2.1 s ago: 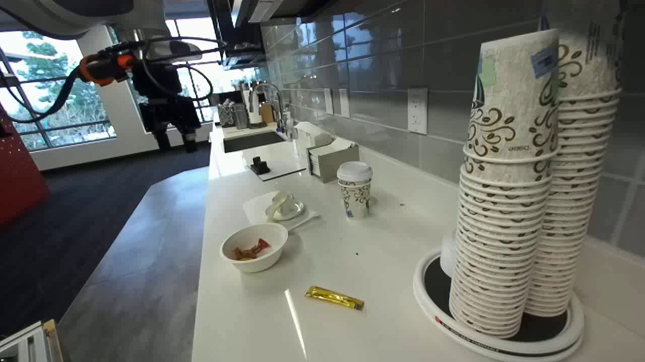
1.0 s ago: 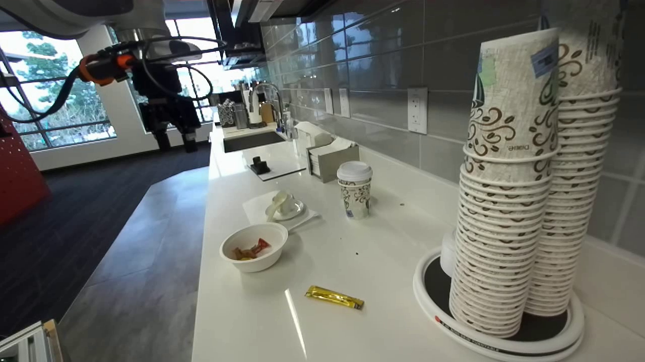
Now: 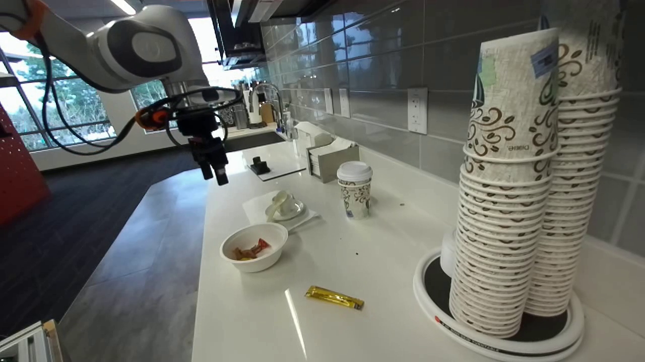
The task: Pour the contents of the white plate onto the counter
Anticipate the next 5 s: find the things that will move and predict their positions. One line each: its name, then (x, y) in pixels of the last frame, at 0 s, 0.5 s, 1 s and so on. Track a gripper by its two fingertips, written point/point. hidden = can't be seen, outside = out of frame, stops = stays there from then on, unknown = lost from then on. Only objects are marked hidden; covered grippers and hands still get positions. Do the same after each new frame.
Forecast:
white bowl: (254, 247) (254, 247) (254, 247) (260, 244) (267, 240) (274, 233) (282, 225) (290, 222) (287, 222) (284, 219) (286, 210)
red sauce packet: (259, 247) (259, 247) (259, 247) (263, 243) (267, 238) (272, 234) (278, 226) (285, 224) (283, 228) (277, 230) (276, 220)
yellow sauce packet: (246, 256) (246, 256) (246, 256) hidden hidden (284, 245) (291, 241) (300, 241) (296, 241) (293, 234) (296, 215)
brown sauce packet: (243, 253) (243, 253) (243, 253) (252, 246) (263, 240) (278, 241) (289, 236) (297, 235) (292, 236) (288, 236) (290, 225)
gripper: (223, 184)/(210, 179) (239, 210)/(232, 203) (256, 221)/(252, 212) (264, 230)/(262, 223) (267, 227)/(266, 225) (274, 217)/(274, 215) (283, 202)/(283, 201) (290, 196)/(290, 195) (281, 193)/(279, 191) (277, 190)/(275, 187) (280, 177)/(279, 174)

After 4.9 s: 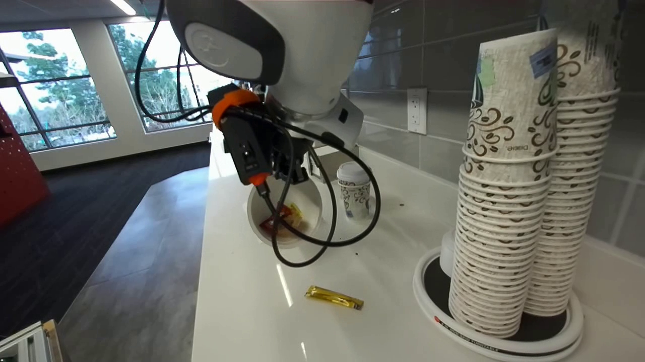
white bowl: (285, 210) (295, 206) (300, 208) (303, 207) (305, 205) (298, 211) (287, 222) (275, 234) (269, 234) (264, 234) (254, 236)
red sauce packet: (275, 220) (283, 216) hidden (323, 273) (324, 281) stops
yellow sauce packet: (295, 216) (303, 208) hidden (358, 268) (373, 285) stops
brown sauce packet: (288, 226) (300, 220) hidden (327, 273) (333, 274) stops
gripper: (279, 179)/(277, 176) (292, 173)/(290, 169) (302, 175)/(301, 171) (307, 177)/(307, 172) (309, 178)/(308, 174) (289, 174)/(287, 170) (280, 191)/(279, 189) (269, 210)/(268, 209) (261, 209)/(260, 208) (261, 210)/(260, 209) (250, 212)/(250, 211)

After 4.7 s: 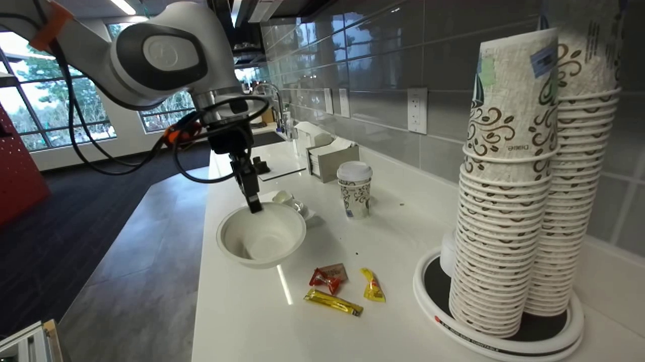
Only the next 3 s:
white bowl: (261, 234) (248, 238) (248, 242) (256, 247) (264, 247) stops
gripper: (257, 211)/(257, 210) (247, 215)/(247, 214) (250, 220)/(250, 220) (258, 227)/(258, 226) (267, 230)/(267, 229) (265, 222)/(264, 219) (240, 194)/(238, 194)

